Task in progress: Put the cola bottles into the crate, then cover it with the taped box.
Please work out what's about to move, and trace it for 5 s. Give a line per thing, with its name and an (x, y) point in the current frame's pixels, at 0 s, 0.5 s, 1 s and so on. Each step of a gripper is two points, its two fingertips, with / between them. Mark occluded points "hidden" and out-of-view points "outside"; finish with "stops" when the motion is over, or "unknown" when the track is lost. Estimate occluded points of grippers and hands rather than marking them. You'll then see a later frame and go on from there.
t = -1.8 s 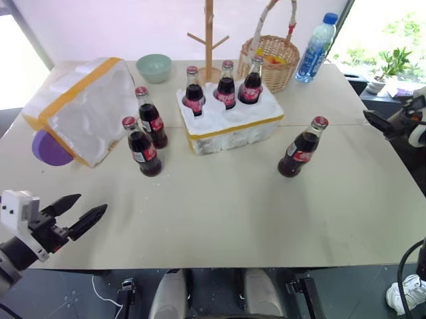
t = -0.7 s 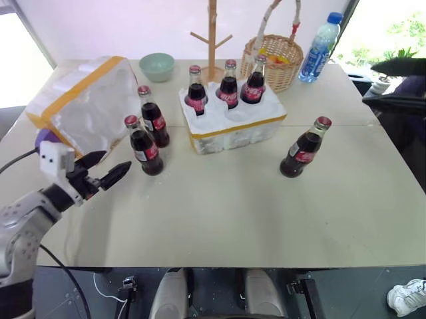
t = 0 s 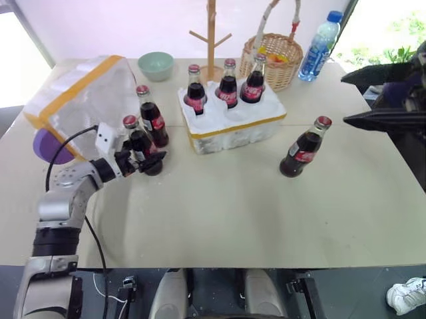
glass cola bottle: (144, 148) (175, 111) (214, 79) (246, 83) (244, 97) (240, 102) stops
glass cola bottle: (154, 119) (154, 119) (154, 119) (154, 119) (154, 119) (155, 118) (158, 116) (161, 115) (159, 105) (187, 90) (209, 94)
left gripper: (146, 141)/(166, 153) (180, 108)/(202, 121) (221, 79)/(243, 90) (248, 86)/(265, 95) (233, 85)/(252, 99) (191, 90)/(209, 108) (168, 98)/(187, 114) (155, 106)/(173, 119) (155, 102)/(175, 113) (185, 87)/(205, 99) (208, 93)/(226, 107)
right gripper: (340, 80)/(342, 120) (331, 81)/(329, 119) (326, 82)/(319, 119) (332, 87)/(320, 121) (331, 88)/(317, 120) (327, 87)/(314, 119) (320, 88)/(307, 119) (315, 91)/(302, 121) (315, 94)/(302, 123) (318, 98)/(303, 127) (323, 100)/(306, 127)

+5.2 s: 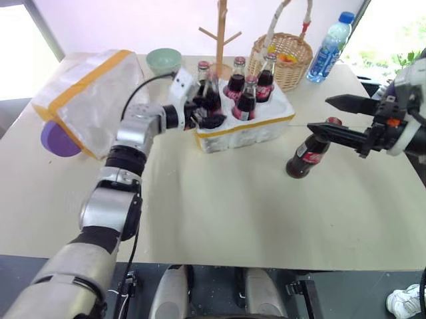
glass cola bottle: (306, 150) (306, 150) (306, 150) (306, 150) (311, 143) (285, 67) (268, 86) (268, 93) stops
left gripper: (210, 102)/(227, 117) (197, 84)/(216, 104) (206, 107)/(221, 130) (216, 130)/(227, 156) (216, 132)/(227, 158) (203, 120)/(218, 144) (194, 118)/(212, 142) (130, 112)/(149, 138) (23, 136)/(49, 163) (17, 132)/(37, 153) (45, 130)/(54, 142)
right gripper: (325, 100)/(307, 126) (347, 112)/(326, 134) (333, 128)/(312, 144) (319, 144)/(298, 153) (310, 138)/(291, 144) (283, 67)/(265, 74) (266, 90)/(248, 98) (293, 83)/(278, 107) (306, 60)/(300, 93) (305, 62)/(301, 97) (309, 80)/(299, 113)

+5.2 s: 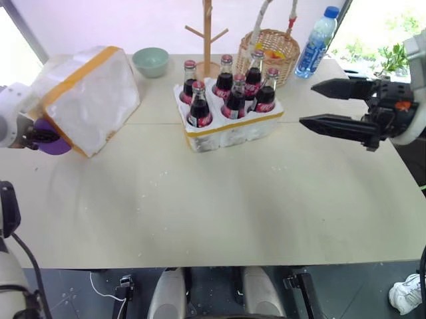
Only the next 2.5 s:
white foam box with yellow tape and purple handle: (81, 99) (114, 63) (155, 20) (220, 15) (229, 43) (238, 71)
left gripper: (56, 130)/(61, 137) (89, 83)/(92, 89) (129, 25)/(133, 31) (158, 22)/(162, 28) (168, 43)/(171, 49) (178, 65)/(180, 70)
right gripper: (310, 88)/(299, 120) (316, 92)/(302, 122) (321, 99)/(304, 126) (327, 100)/(308, 125) stops

